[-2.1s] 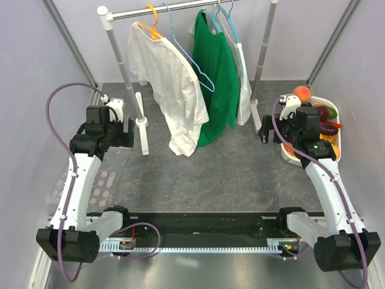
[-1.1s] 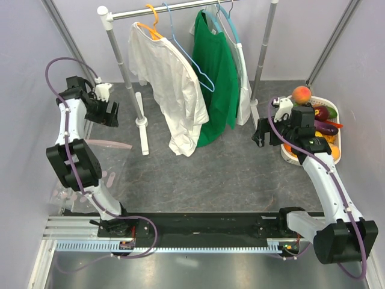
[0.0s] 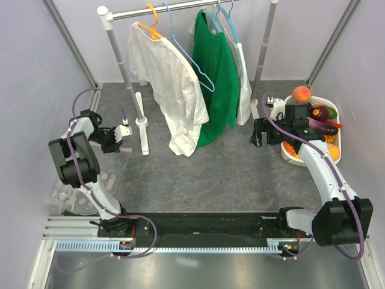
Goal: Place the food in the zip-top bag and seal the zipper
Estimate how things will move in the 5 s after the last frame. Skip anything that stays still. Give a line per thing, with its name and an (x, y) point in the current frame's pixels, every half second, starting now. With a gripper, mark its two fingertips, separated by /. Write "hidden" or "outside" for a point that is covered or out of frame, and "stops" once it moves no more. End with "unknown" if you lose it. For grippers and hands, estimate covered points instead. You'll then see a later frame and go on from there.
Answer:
clear zip-top bag with pink dots: (93, 179) (120, 176) (152, 172) (182, 183) (190, 187) (203, 177) (219, 162) (233, 154) (237, 153) (232, 152) (230, 152)
robot's left gripper: (119, 148)/(119, 151) (121, 135)/(121, 135) (163, 153)/(163, 153) (207, 170)/(207, 170) (220, 182)/(220, 182) (221, 185)/(221, 185) (221, 156)/(214, 175) (222, 120)/(232, 135) (227, 143)/(238, 148) (234, 148)/(234, 148) (204, 144)/(204, 144)
robot's right gripper: (251, 140)/(268, 136) (253, 132)/(272, 129) (248, 130)/(262, 130) (242, 141)/(252, 143) (220, 156)/(228, 156) (216, 163)/(218, 163) (237, 142)/(237, 142) (249, 142)/(249, 142) (247, 142)/(247, 142) (245, 142)/(245, 142) (256, 133)/(256, 133)

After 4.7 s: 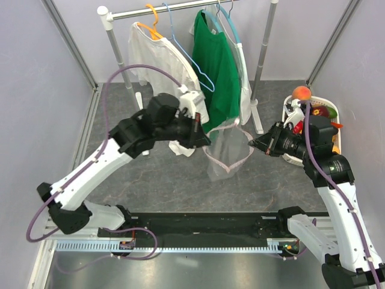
clear zip-top bag with pink dots: (227, 150) (232, 153) (234, 156) (235, 155) (236, 154) (236, 154) stops
orange: hidden (294, 143) (294, 143) (294, 143) (294, 143) (294, 143) (294, 143) (294, 143) (294, 141) (278, 125) (254, 135)
robot's left gripper: (211, 142)/(211, 142) (209, 143)/(209, 143) (222, 146)/(222, 146) (225, 144)/(225, 144) (227, 144)/(227, 144) (226, 145)/(226, 145) (226, 146)/(226, 146) (226, 146)/(226, 146) (226, 146)/(226, 146) (224, 150)/(224, 150) (224, 150)/(224, 150)
robot's right gripper: (250, 142)/(250, 142) (255, 136)/(255, 136) (259, 142)/(276, 133) (309, 115)/(327, 110) (309, 134)/(326, 127) (299, 137)/(312, 126) (289, 142)/(305, 134) (285, 149)/(303, 144) (287, 146)/(301, 144) (279, 127)/(292, 124) (241, 149)/(248, 139)

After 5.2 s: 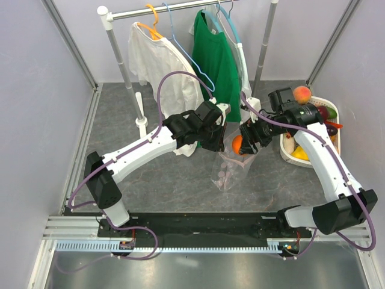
orange: (242, 144) (244, 154) (244, 154) (244, 154) (244, 154) (243, 154) (243, 155) (243, 155) (242, 155) (244, 159) (240, 165)
yellow pear: hidden hidden (311, 138) (310, 138) (309, 139) (309, 140) hidden (306, 113) (258, 134) (239, 150) (235, 164)
robot's right gripper: (240, 152)/(250, 142) (267, 125)/(283, 116) (305, 126)/(322, 115) (298, 141)/(309, 126) (301, 141)/(311, 126) (301, 141)/(308, 130) (306, 136)/(310, 130) (307, 105)/(314, 99) (256, 123)/(260, 118) (234, 143)/(237, 138) (240, 146)/(254, 133)

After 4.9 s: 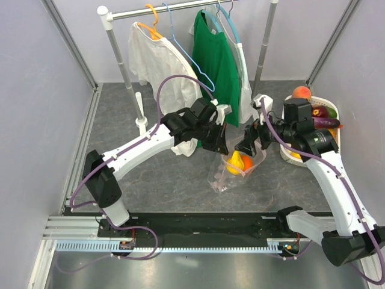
clear zip-top bag with pink dots: (236, 164) (233, 163) (232, 163) (235, 150) stops
orange: (243, 163) (225, 175) (223, 173) (219, 169) (217, 168) stops
robot's left gripper: (228, 153)/(228, 153) (227, 153)/(227, 153) (226, 152)/(226, 152) (222, 142)/(222, 142) (226, 142)/(226, 142) (227, 139)/(227, 139) (228, 139)/(228, 139) (228, 139)/(228, 139) (228, 140)/(228, 140) (228, 140)/(228, 140) (227, 142)/(227, 142)
robot's right gripper: (236, 147)/(248, 133) (253, 153)/(263, 147) (255, 155)/(255, 155) (263, 126)/(263, 126) (261, 128)/(261, 128) (293, 115)/(310, 103) (315, 119)/(327, 103) (317, 123)/(323, 107) (315, 131)/(318, 121) (319, 122)/(323, 113) (294, 99)/(303, 91)

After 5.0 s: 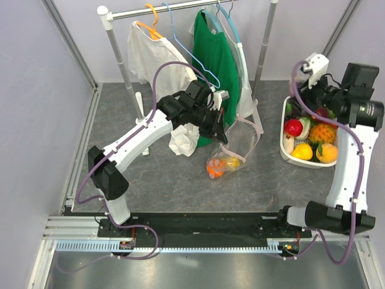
purple eggplant: hidden (246, 110) (241, 134) (234, 159) (233, 159) (233, 159) (233, 159) (233, 159) (233, 161) stops
yellow-orange fruit with green leaf: (327, 153) hidden hidden (327, 153) (327, 153) (327, 153) (326, 152) (309, 141) (266, 123) (233, 145) (235, 154)
robot's right gripper: (289, 99)/(298, 92) (243, 108)/(247, 104) (235, 124)/(243, 120) (288, 104)/(308, 95) (323, 154)/(341, 141) (321, 158)/(338, 147) (321, 160)/(336, 150) (324, 143)/(337, 135) (258, 127)/(266, 114) (231, 155)/(237, 142) (235, 145)/(245, 128)

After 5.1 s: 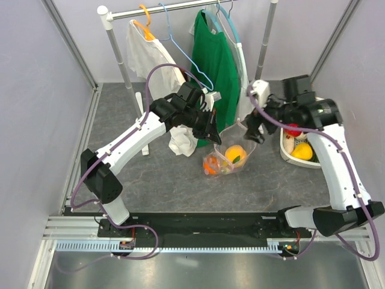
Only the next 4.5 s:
yellow mango: (302, 152) (302, 152) (302, 152) (302, 152) (302, 152) (311, 138) (294, 122) (250, 113) (229, 149) (228, 163)
red apple: (293, 128) (293, 128) (293, 128) (293, 128) (293, 128) (294, 129) (296, 135) (296, 143) stops
robot's right gripper: (245, 136)/(256, 119) (306, 130)/(322, 121) (315, 151)/(331, 150) (300, 149)/(318, 146) (297, 155)/(311, 153) (318, 137)/(330, 136) (306, 125)/(316, 123) (253, 118)/(259, 109) (233, 154)/(238, 143) (244, 136)/(257, 121)

